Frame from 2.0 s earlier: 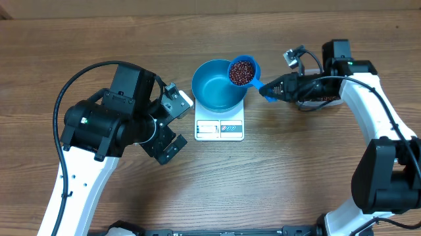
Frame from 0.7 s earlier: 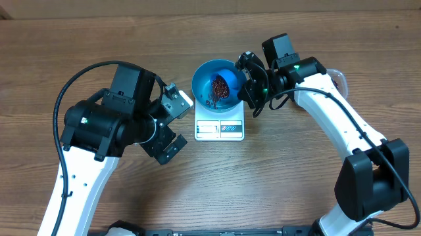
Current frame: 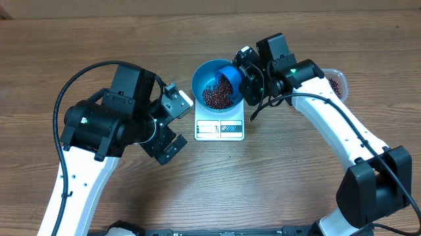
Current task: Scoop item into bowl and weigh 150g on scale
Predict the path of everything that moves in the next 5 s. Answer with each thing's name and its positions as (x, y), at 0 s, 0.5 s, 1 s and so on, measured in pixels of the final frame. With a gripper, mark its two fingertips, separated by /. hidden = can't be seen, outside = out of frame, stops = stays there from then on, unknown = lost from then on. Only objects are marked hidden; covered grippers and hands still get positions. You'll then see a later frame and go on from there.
blue measuring scoop: (231, 79) (233, 74) (231, 72) (228, 71) (228, 71) (254, 57) (305, 62) (314, 77) (312, 84) (312, 86) (313, 88)
robot's right gripper: (243, 88)/(243, 88) (245, 82)/(245, 82) (241, 85)/(241, 84) (239, 85)/(239, 85) (240, 83)/(240, 83) (252, 72)/(252, 72) (316, 79)/(316, 79) (324, 86)/(324, 86) (322, 87)/(322, 87) (307, 97)/(308, 97) (301, 98)/(301, 98)

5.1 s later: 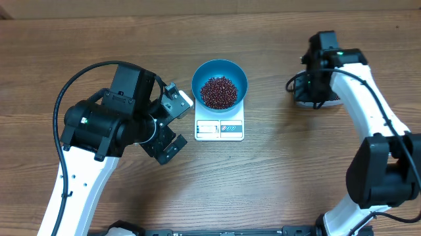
blue measuring scoop: (313, 88) (318, 88) (322, 88) (325, 88) (330, 88) (331, 86) (321, 77) (295, 68) (260, 68) (243, 70) (238, 70)
robot's right gripper: (302, 98)/(302, 98) (311, 94)/(311, 94) (324, 94)/(324, 94) (330, 94)/(330, 94) (340, 95)/(340, 95) (340, 95)/(340, 95) (336, 86)/(336, 86) (306, 80)/(306, 80) (272, 80)/(272, 80) (252, 83)/(252, 83) (248, 82)/(248, 81)

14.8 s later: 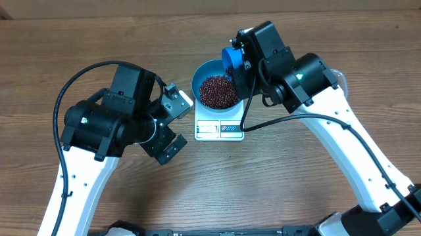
blue measuring scoop: (236, 62) (235, 61) (235, 62) (234, 60) (230, 61) (234, 60) (275, 59) (335, 62) (327, 60) (307, 57) (278, 60)
robot's right gripper: (243, 76)/(244, 76) (243, 77)/(243, 77) (243, 79)/(244, 79) (241, 75)/(242, 75) (241, 76)/(241, 76) (244, 73)/(244, 73) (280, 60)/(280, 60) (337, 71)/(337, 71) (335, 76)/(335, 76) (308, 65)/(308, 65) (262, 59)/(262, 59)

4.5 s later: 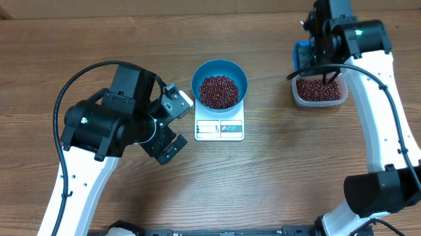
blue measuring scoop: (307, 57) (278, 60) (248, 62) (223, 66) (218, 74) (215, 81) (215, 84) (218, 86) (221, 83) (223, 76) (233, 66)
robot's right gripper: (308, 65)/(308, 65) (262, 59)/(262, 59) (243, 67)/(243, 67) (233, 75)/(233, 75) (231, 81)/(231, 81) (230, 87)/(230, 87) (225, 96)/(225, 96) (231, 93)/(231, 93) (233, 83)/(234, 83) (236, 81)/(236, 81) (247, 72)/(247, 72)

